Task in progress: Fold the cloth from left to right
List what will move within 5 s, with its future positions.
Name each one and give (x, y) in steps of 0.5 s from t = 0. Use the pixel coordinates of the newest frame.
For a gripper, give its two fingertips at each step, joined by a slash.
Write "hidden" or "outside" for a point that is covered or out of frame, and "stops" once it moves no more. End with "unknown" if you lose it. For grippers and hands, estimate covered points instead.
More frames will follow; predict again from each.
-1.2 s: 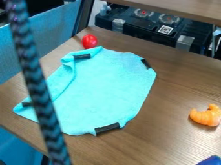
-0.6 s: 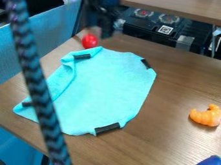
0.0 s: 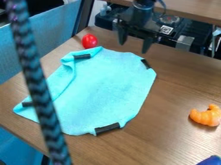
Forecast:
turquoise cloth with black tabs: (92, 91) (92, 91) (92, 91) (92, 91) (92, 91) (91, 91) (90, 91) (89, 92) (88, 93) (79, 95) (70, 96)
black robot gripper: (122, 44)/(144, 53) (136, 49)/(156, 60) (141, 56)/(161, 66) (140, 58)/(159, 68) (137, 61)/(156, 70) (135, 63)/(152, 71) (138, 67)/(146, 70) (133, 64)/(138, 65) (123, 57)/(128, 58) (88, 61)/(95, 62) (58, 64)/(65, 64)

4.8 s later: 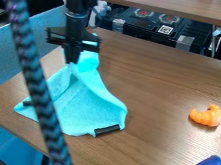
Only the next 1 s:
turquoise cloth with black tabs: (73, 96) (66, 94) (58, 92)
black robot gripper: (68, 64)/(75, 64) (43, 64)/(50, 65) (19, 65)/(26, 65)

